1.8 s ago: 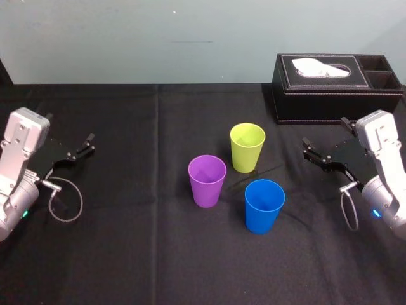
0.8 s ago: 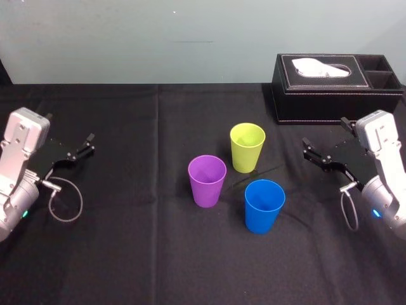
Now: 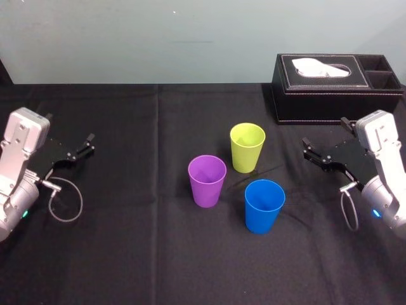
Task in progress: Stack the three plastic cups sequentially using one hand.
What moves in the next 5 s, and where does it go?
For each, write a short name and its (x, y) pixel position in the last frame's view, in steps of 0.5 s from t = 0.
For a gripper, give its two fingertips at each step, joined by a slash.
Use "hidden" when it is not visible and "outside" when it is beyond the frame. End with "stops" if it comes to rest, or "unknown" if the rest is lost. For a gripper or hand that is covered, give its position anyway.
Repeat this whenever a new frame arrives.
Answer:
robot's right gripper: (305, 139)/(340, 121) (311, 137)/(347, 119) (311, 146)/(345, 125) (304, 177)/(333, 150) (283, 216)/(309, 187) (272, 226)/(298, 197) (264, 224)/(289, 195) (254, 220)/(279, 192) (245, 212)/(270, 184) (245, 210)/(270, 184) (248, 207)/(267, 186)

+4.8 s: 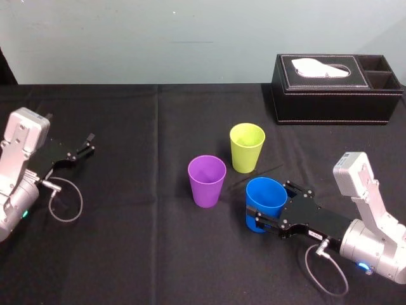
blue plastic cup: (265, 204) (265, 204) (274, 186) (258, 163) (234, 144) (211, 140) (205, 149) (207, 151) (207, 159) (207, 167) (207, 171)
robot's right gripper: (247, 207)/(267, 186) (248, 207)/(267, 186) (257, 192)/(278, 172) (242, 162)/(264, 139) (215, 147)/(235, 124) (193, 146)/(212, 122) (188, 155)/(206, 130) (190, 156)/(208, 133) (191, 161)/(210, 138) (191, 161)/(210, 137) (189, 165)/(213, 134)

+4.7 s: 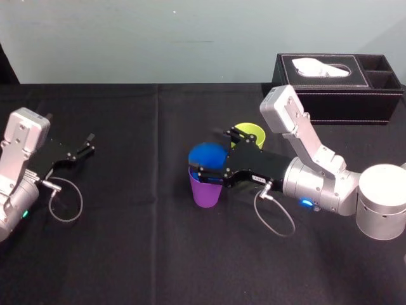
robot's right gripper: (190, 163)/(212, 135) (189, 165)/(213, 134) (207, 154)/(234, 124) (247, 153)/(277, 129) (254, 168)/(282, 146) (250, 172)/(277, 152) (247, 170)/(274, 151) (244, 166)/(270, 147) (239, 161)/(265, 142) (236, 156)/(262, 137) (233, 155)/(258, 136)

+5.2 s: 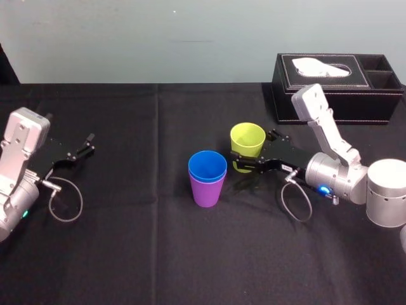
lime green plastic cup: (247, 147) (247, 146) (248, 145) (249, 144) (251, 138) (252, 124) (252, 109) (221, 117) (212, 130) (209, 136) (209, 137)
robot's right gripper: (231, 154)/(256, 135) (229, 150)/(253, 131) (231, 148)/(251, 133) (232, 148)/(251, 133) (235, 140)/(255, 126) (250, 128)/(271, 113) (233, 114)/(255, 95) (201, 124)/(222, 102) (192, 138)/(213, 115) (190, 144)/(210, 121) (190, 144)/(210, 122)

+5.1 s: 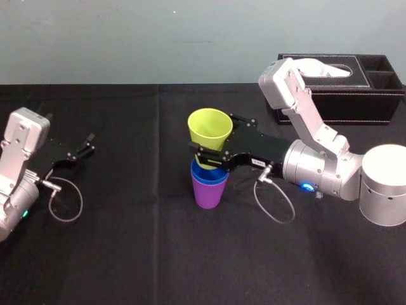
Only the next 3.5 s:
lime green plastic cup: (209, 137) (209, 139) (209, 143) (208, 147) (208, 157) (209, 170) stops
robot's right gripper: (190, 145)/(210, 122) (190, 146)/(209, 124) (190, 150)/(209, 128) (189, 154)/(208, 133) (187, 156)/(210, 130) (186, 158)/(212, 129) (203, 146)/(231, 119) (251, 142)/(282, 121)

